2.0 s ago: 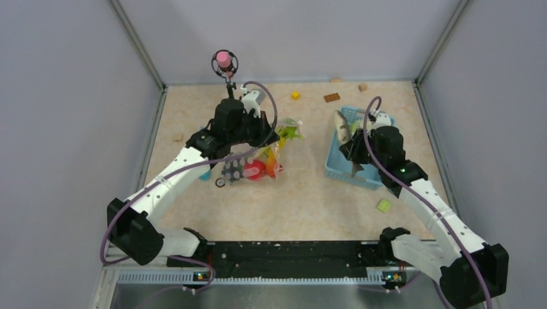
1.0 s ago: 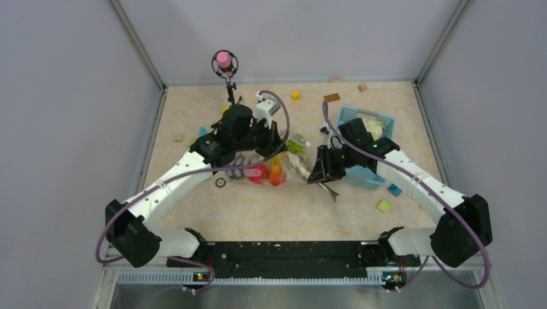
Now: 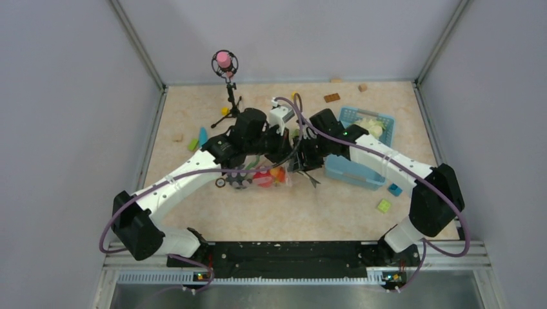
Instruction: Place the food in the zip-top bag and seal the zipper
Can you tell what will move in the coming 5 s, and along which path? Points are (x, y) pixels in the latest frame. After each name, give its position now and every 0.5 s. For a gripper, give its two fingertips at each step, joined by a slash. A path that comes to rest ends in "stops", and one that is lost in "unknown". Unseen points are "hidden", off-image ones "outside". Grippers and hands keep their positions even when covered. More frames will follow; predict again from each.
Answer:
clear zip-top bag of toy food: (267, 162) (268, 161) (271, 158) (271, 158) (272, 158) (271, 158) (271, 157) (271, 155) (275, 147) (266, 137) (251, 148)
grey toy fish: (291, 165) (287, 162) (288, 158) (291, 156) (289, 155) (289, 155) (290, 153) (287, 152) (282, 147) (262, 140) (252, 150)
robot's left gripper: (296, 155)/(296, 155) (294, 148)/(294, 148) (286, 138)/(286, 138) (285, 137)/(285, 137) (283, 137)/(283, 137) (283, 137)/(283, 137) (282, 137)/(282, 137) (280, 136)/(280, 136) (268, 124)/(268, 124) (243, 115)/(243, 115) (253, 132)/(253, 132)
robot's right gripper: (288, 172)/(297, 171) (292, 157)/(308, 154) (309, 146)/(329, 142) (309, 138)/(327, 135) (311, 141)/(321, 139) (303, 137)/(312, 134) (305, 133)/(312, 131) (306, 136)/(306, 136) (292, 124)/(292, 124) (285, 121)/(285, 121) (294, 146)/(295, 146)

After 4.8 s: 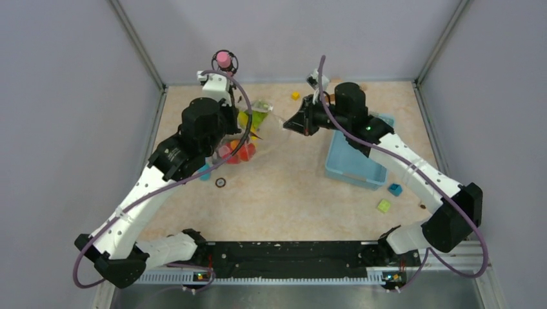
clear zip-top bag of toy food: (244, 137) (258, 159) (259, 157) stops
grey toy fish: (238, 140) (266, 159) stops
toy cauliflower with green leaves: hidden (368, 129) (368, 130) (367, 133) (364, 132) (359, 131) (324, 139) (287, 152) (294, 158) (294, 161) (291, 161)
robot's left gripper: (236, 110)/(236, 110) (265, 140)/(265, 140) (272, 134)/(272, 134) (272, 134)/(272, 134) (272, 134)/(272, 134) (272, 135)/(272, 135) (274, 135)/(274, 135) (275, 136)/(275, 136) stops
robot's right gripper: (284, 125)/(284, 125) (303, 151)/(305, 151) (325, 130)/(349, 130) (353, 130)/(378, 133) (361, 130)/(375, 131) (369, 132)/(376, 133) (344, 128)/(349, 127) (298, 143)/(301, 141) (309, 134)/(309, 134) (294, 140)/(309, 137) (306, 162)/(323, 160)

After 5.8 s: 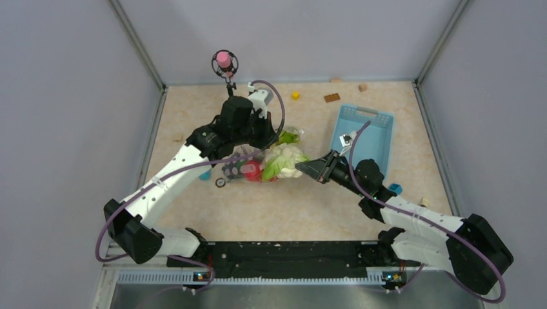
clear zip-top bag of toy food: (262, 157) (265, 154) (269, 151) (273, 148) (264, 155) (259, 164) (266, 167) (276, 168) (280, 169) stops
grey toy fish: (264, 155) hidden hidden hidden hidden hidden hidden hidden hidden hidden (290, 167)
toy cauliflower with green leaves: (285, 161) (285, 149) (286, 143) (288, 140) (273, 146) (268, 154) (274, 157) (286, 159) (292, 160) stops
robot's left gripper: (278, 139)/(278, 139) (279, 137)/(279, 137) (276, 140)/(276, 140) (283, 145)/(283, 145) (288, 144)/(288, 144) (291, 149)/(291, 149) (291, 151)/(291, 151) (294, 146)/(294, 146) (291, 150)/(291, 150) (289, 150)/(289, 150) (283, 142)/(283, 142)
robot's right gripper: (297, 165)/(297, 165) (301, 151)/(302, 151) (293, 146)/(294, 146) (303, 143)/(304, 144) (279, 148)/(280, 148) (278, 156)/(279, 155) (278, 157)/(278, 157) (292, 160)/(307, 154) (302, 145)/(324, 136) (312, 148)/(323, 145) (315, 153)/(315, 153)

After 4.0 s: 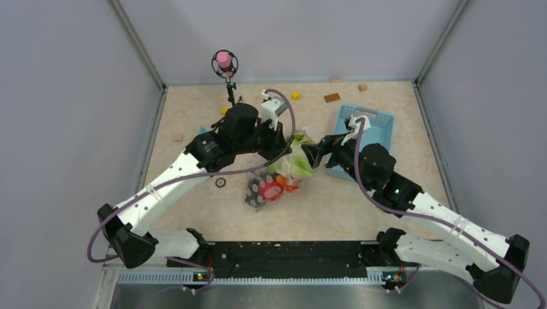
clear zip-top bag of toy food: (280, 169) (280, 168) (282, 166) (292, 150) (292, 151) (294, 150) (297, 146) (293, 148) (292, 153) (289, 153) (286, 152)
grey toy fish: hidden hidden (290, 167) (299, 156) (299, 154) (302, 154) (303, 150) (299, 145) (294, 148) stops
toy cauliflower with green leaves: (292, 160) (292, 159) (293, 157) (295, 148) (293, 148) (295, 147) (295, 144) (290, 146) stops
robot's left gripper: (291, 150)/(291, 150) (289, 150)/(289, 150) (283, 141)/(283, 141) (282, 135)/(282, 135) (280, 141)/(289, 146) (233, 108)/(255, 112) (252, 118)/(272, 129) (266, 120)/(282, 136) (281, 132)/(293, 150) (224, 128)/(249, 136) (234, 129)/(252, 143)
robot's right gripper: (303, 144)/(325, 136) (312, 148)/(322, 145) (315, 152)/(315, 152) (304, 128)/(304, 128) (301, 124)/(301, 124) (309, 120)/(309, 119) (304, 114)/(304, 114) (288, 110)/(288, 110) (277, 112)/(277, 112) (277, 117)/(277, 116) (278, 120)/(278, 120)

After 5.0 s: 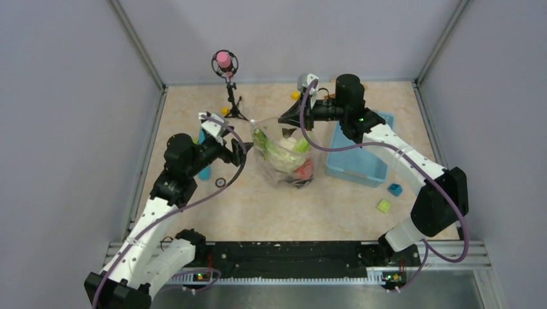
clear zip-top bag of toy food: (286, 152) (287, 153) (288, 154) (286, 154) (279, 156) (276, 158) (275, 158) stops
toy cauliflower with green leaves: (289, 149) (289, 152) (289, 155) (288, 155) (283, 157) (280, 158) (280, 158) (279, 159) (278, 160) stops
robot's left gripper: (234, 128)/(252, 142) (248, 124)/(257, 135) (258, 135)/(260, 138) (256, 139)/(256, 139) (251, 141)/(251, 141) (250, 140)/(250, 140) (249, 141)/(249, 141) (238, 131)/(251, 147) (250, 138)/(251, 140) (250, 147)/(250, 147) (249, 147)/(249, 147)
robot's right gripper: (278, 120)/(278, 120) (277, 122)/(277, 122) (278, 125)/(278, 124) (279, 125)/(280, 121) (265, 134)/(268, 113) (247, 142)/(248, 119) (244, 134)/(244, 133) (244, 136)/(244, 135) (242, 135)/(242, 135) (246, 142)/(247, 130) (245, 151)/(244, 133)

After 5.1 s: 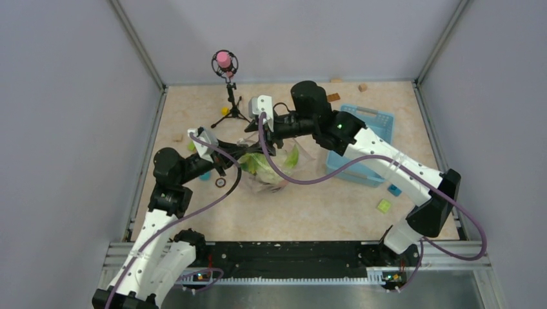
robot's left gripper: (249, 147)/(249, 147) (249, 148)/(249, 148) (249, 147)/(249, 147) (246, 147)/(246, 147) (247, 150)/(247, 150) (247, 154)/(247, 154) (248, 154)/(248, 154) (245, 148)/(253, 166) (253, 150)/(253, 150) stops
robot's right gripper: (245, 151)/(244, 133) (240, 147)/(239, 139) (240, 146)/(240, 144) (248, 147)/(248, 146) (250, 150)/(250, 137) (244, 154)/(242, 139) (239, 149)/(238, 147) (238, 147)/(238, 146) (239, 148)/(239, 147) (239, 148)/(239, 148) (252, 145)/(252, 144)

